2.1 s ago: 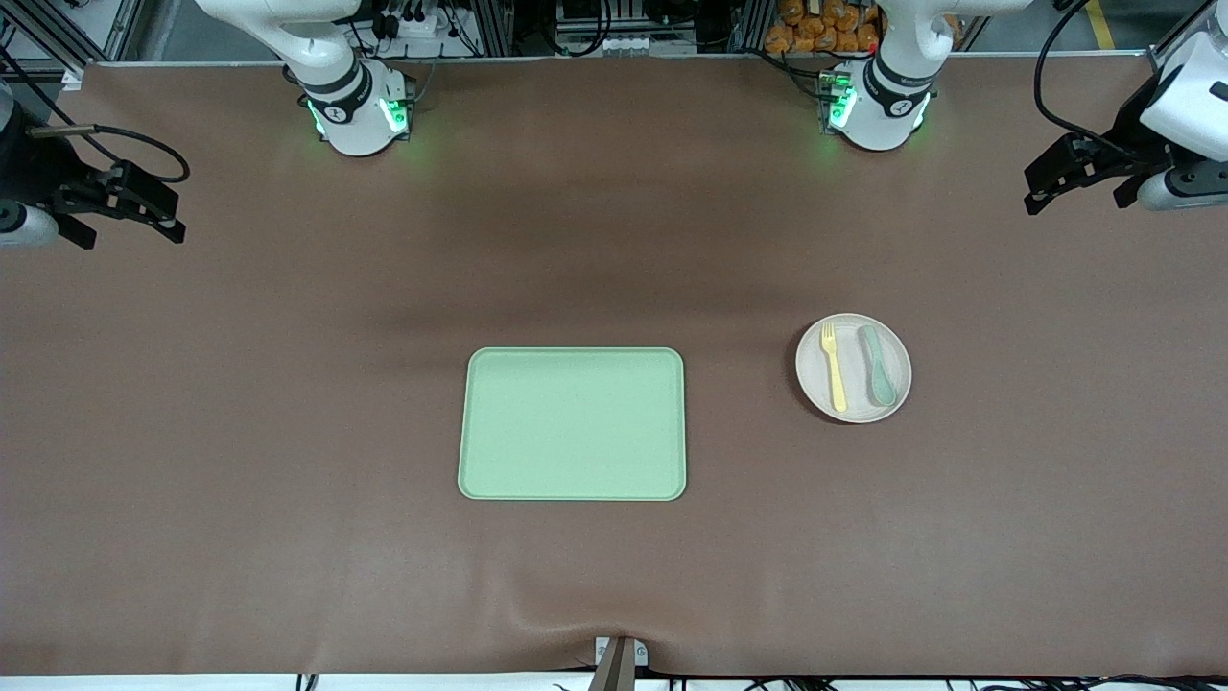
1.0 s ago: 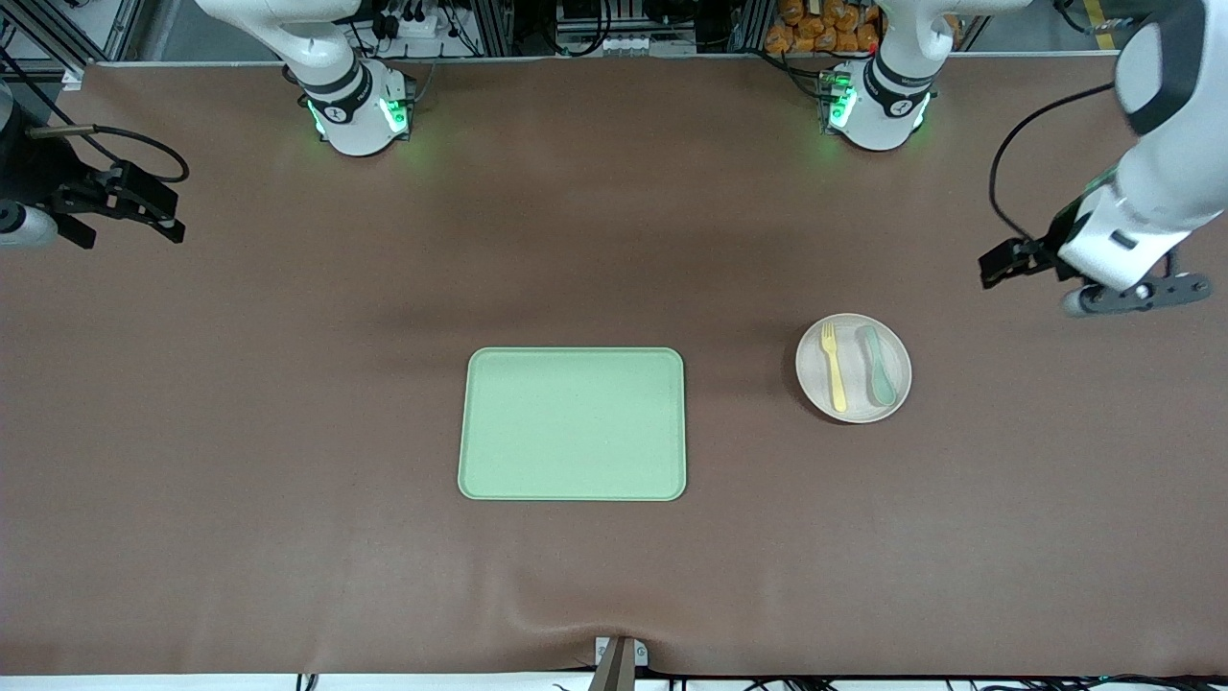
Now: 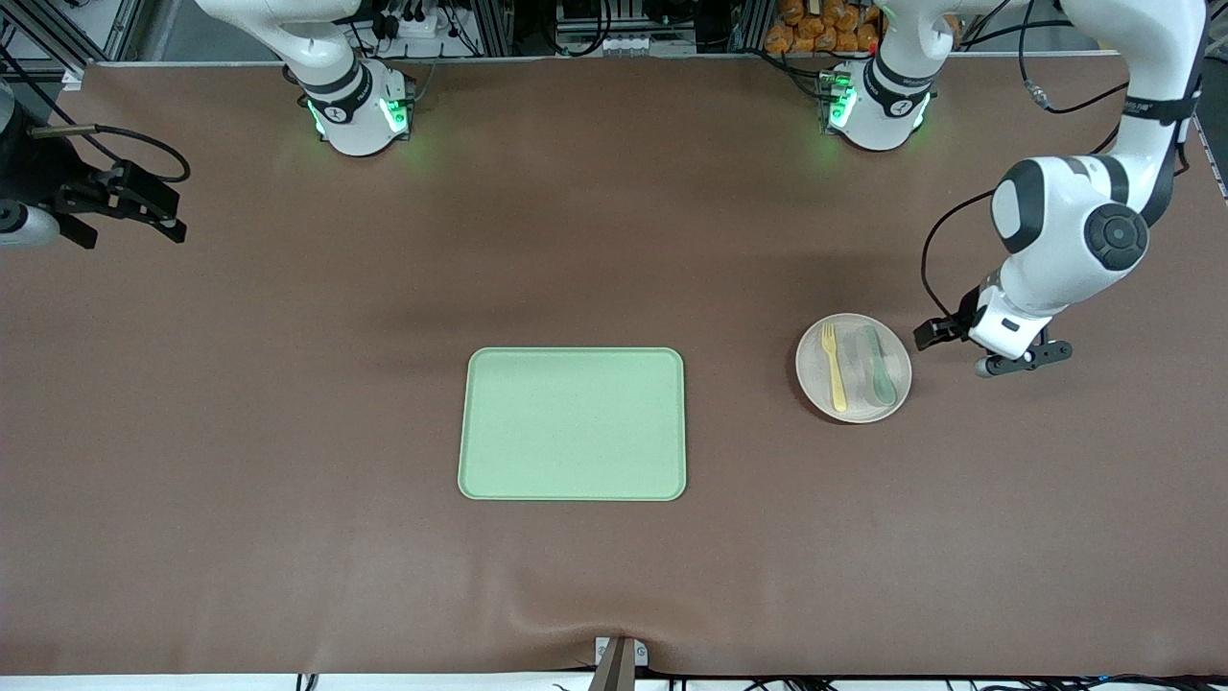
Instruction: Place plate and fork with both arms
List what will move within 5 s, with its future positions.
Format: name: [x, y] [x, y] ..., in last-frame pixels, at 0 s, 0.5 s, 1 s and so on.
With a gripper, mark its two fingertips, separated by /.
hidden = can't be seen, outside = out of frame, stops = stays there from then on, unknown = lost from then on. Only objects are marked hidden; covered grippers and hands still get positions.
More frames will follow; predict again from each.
round beige plate: [854, 367] [854, 367] [854, 367] [854, 367] [849, 377] [821, 395] [763, 404] [654, 415] [615, 431] [601, 431] [599, 432]
yellow fork: [833, 367] [833, 367] [833, 367] [833, 367] [829, 377] [802, 395] [744, 402] [635, 413] [599, 427] [584, 427] [581, 428]
pale green spoon: [877, 367] [877, 367] [877, 367] [877, 367] [875, 375] [849, 393] [793, 403] [683, 415] [644, 428] [629, 428] [627, 430]
robot's left gripper: [924, 338]/[963, 328] [908, 348]/[937, 338] [902, 351]/[924, 343] [896, 349]/[910, 344] [896, 354]/[900, 352] [876, 374]/[879, 373] [826, 387]/[829, 387] [706, 400]/[708, 400] [668, 414]/[670, 413] [650, 414]/[663, 411] [670, 428]/[718, 414]

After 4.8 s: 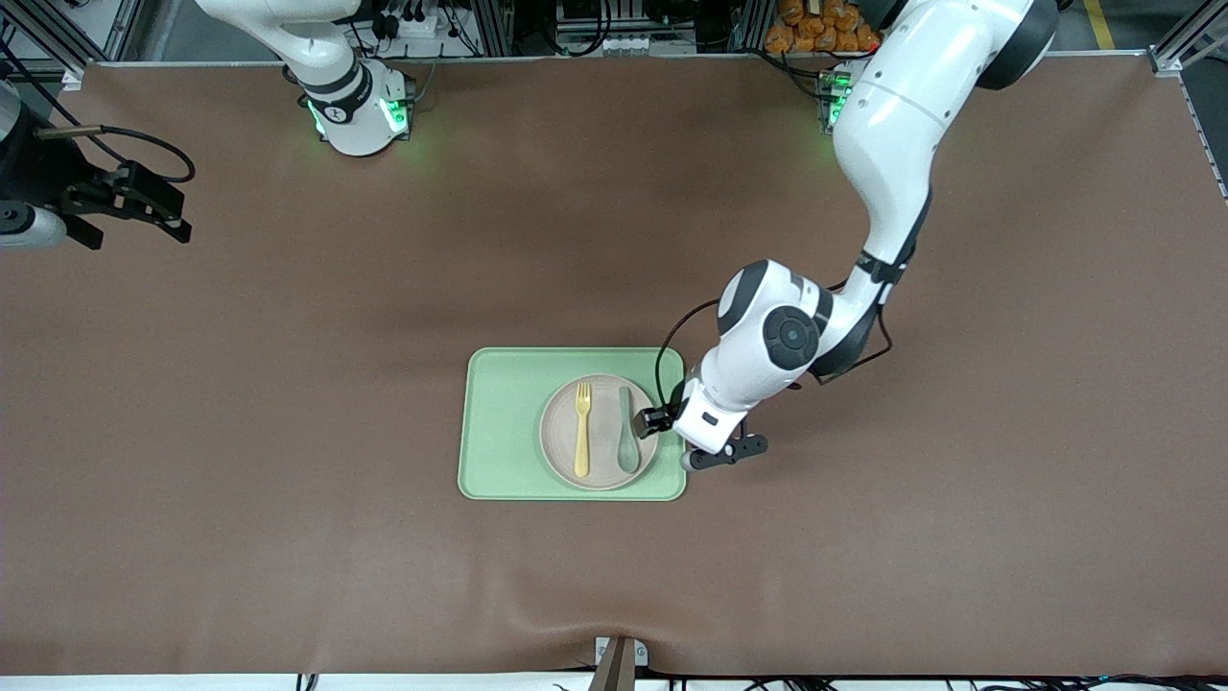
robot's left gripper: [646, 428]/[678, 419] [753, 417]/[807, 397] [915, 380]/[972, 348] [1010, 341]/[1070, 307] [1073, 295]/[1144, 272] [1067, 291]/[1139, 269] [1060, 291]/[1131, 269] stops
robot's right gripper: [106, 242]/[187, 236] [137, 257]/[214, 249] [214, 285]/[285, 270] [316, 346]/[385, 336] [416, 406]/[481, 402] [485, 446]/[543, 441] [535, 449]/[579, 447] [544, 443]/[582, 440] [546, 442]/[580, 440] [556, 435]/[587, 434] [561, 433]/[587, 432]

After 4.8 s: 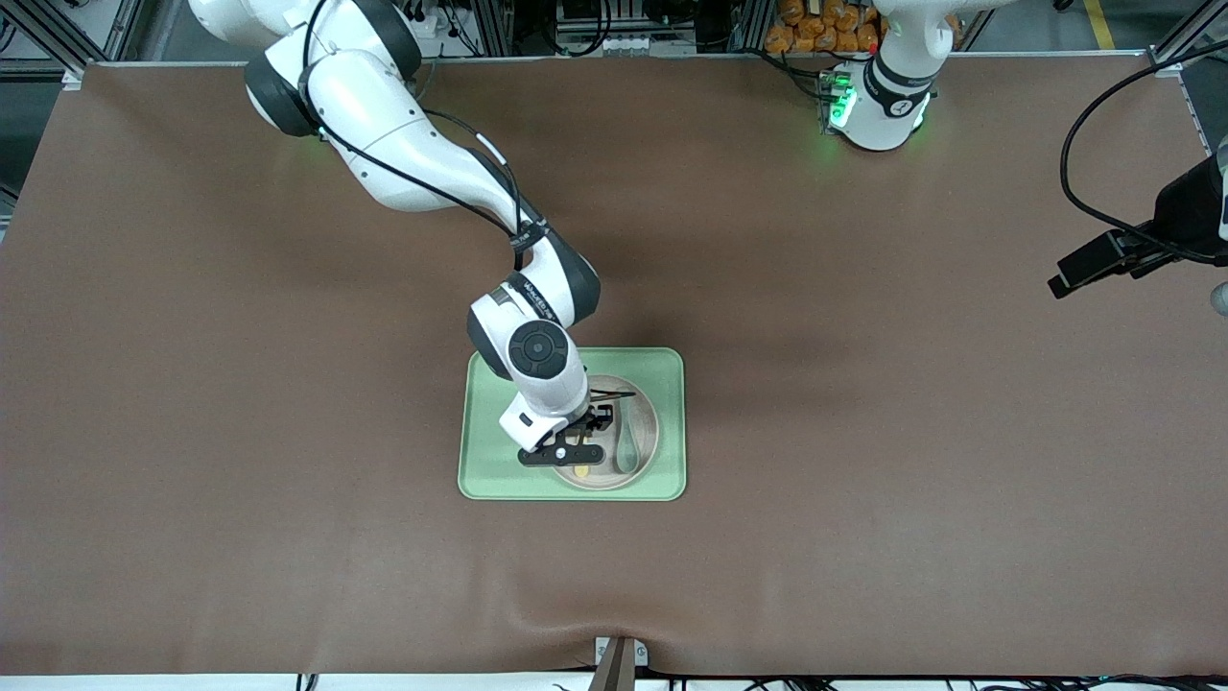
yellow fork: [581, 428] [580, 429] [578, 431] [547, 447] [514, 456] [512, 443] [509, 430] stops
robot's left gripper: [1056, 291]/[1127, 270] [1056, 291]/[1128, 270] [1056, 291]/[1127, 270] [1055, 291]/[1127, 270] [1055, 291]/[1126, 270] [1055, 291]/[1126, 270] [1055, 291]/[1126, 270] [1052, 286]/[1124, 266] [1047, 276]/[1124, 261] [1032, 246]/[1118, 234] [1019, 234]/[1102, 224]
robot's right gripper: [561, 433]/[587, 432] [567, 433]/[582, 432] [577, 432]/[581, 432] [547, 456]/[552, 457] [504, 458]/[508, 459] [514, 444]/[518, 444] [509, 429]/[515, 429] [486, 432]/[523, 429] [441, 436]/[489, 429] [361, 423]/[417, 420] [238, 333]/[310, 333]

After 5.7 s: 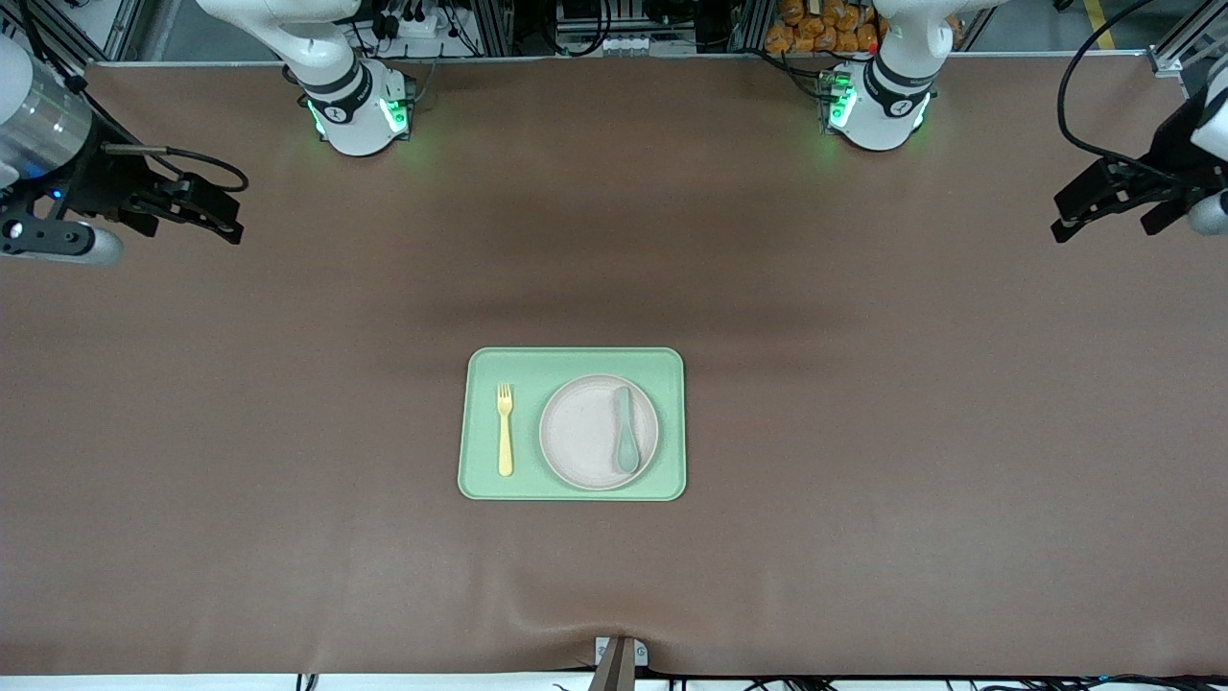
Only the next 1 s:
robot's right gripper: [160, 230]/[237, 237] [138, 245]/[216, 243] [121, 242]/[200, 241]

